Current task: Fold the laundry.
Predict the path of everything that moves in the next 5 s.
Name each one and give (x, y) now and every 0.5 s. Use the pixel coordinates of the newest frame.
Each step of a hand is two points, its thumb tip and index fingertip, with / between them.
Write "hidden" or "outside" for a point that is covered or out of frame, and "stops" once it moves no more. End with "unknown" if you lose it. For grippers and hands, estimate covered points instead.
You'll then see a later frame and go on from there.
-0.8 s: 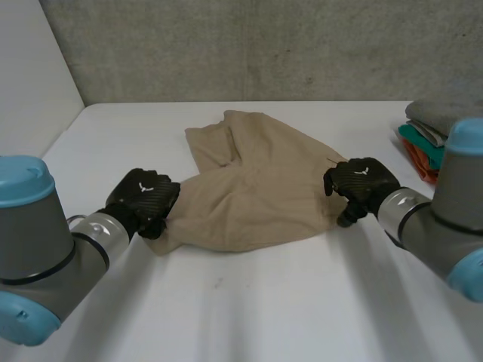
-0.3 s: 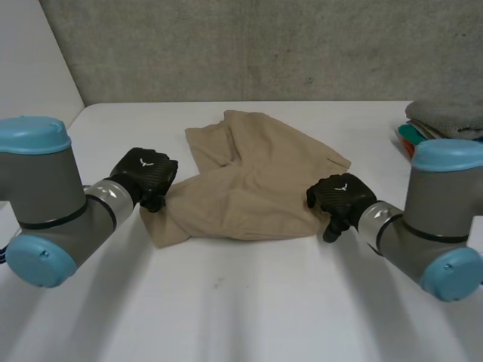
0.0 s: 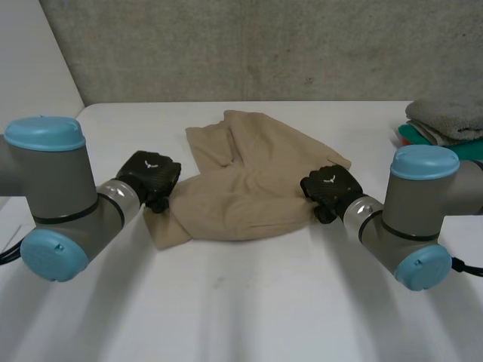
tan shorts: (248, 184) (254, 192) (252, 195) (251, 193) (250, 189) (246, 165) (251, 128) (253, 15) (260, 145) (265, 249) (262, 251)
left black-gloved robot hand: (162, 208)/(172, 192) (172, 224)/(183, 207) (171, 254)/(195, 205) (171, 248)/(191, 215) (171, 237)/(185, 216) (154, 173)/(165, 157) (115, 45)/(124, 18) outside outside (154, 312)/(178, 286) (174, 185)/(198, 153)
right black-gloved robot hand: (319, 215)/(309, 199) (329, 219)/(316, 204) (346, 204)/(326, 164) (338, 217)/(320, 180) (332, 220)/(318, 189) (350, 167)/(343, 155) (387, 64)/(377, 40) outside outside (383, 296)/(366, 292) (374, 287)/(356, 281)

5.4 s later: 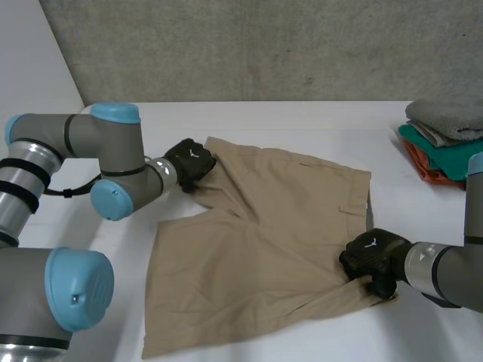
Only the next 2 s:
tan shorts: (261, 250) (257, 248) (251, 242) (252, 247) (262, 263)
left black-gloved robot hand: (189, 190)/(201, 178) (150, 193)/(165, 179) (125, 203)/(154, 146) (146, 303)/(175, 252) (146, 352)/(174, 324)
right black-gloved robot hand: (373, 287)/(353, 278) (371, 287)/(353, 283) (348, 253)/(334, 245) (365, 265)/(351, 257) (389, 320)/(372, 318)

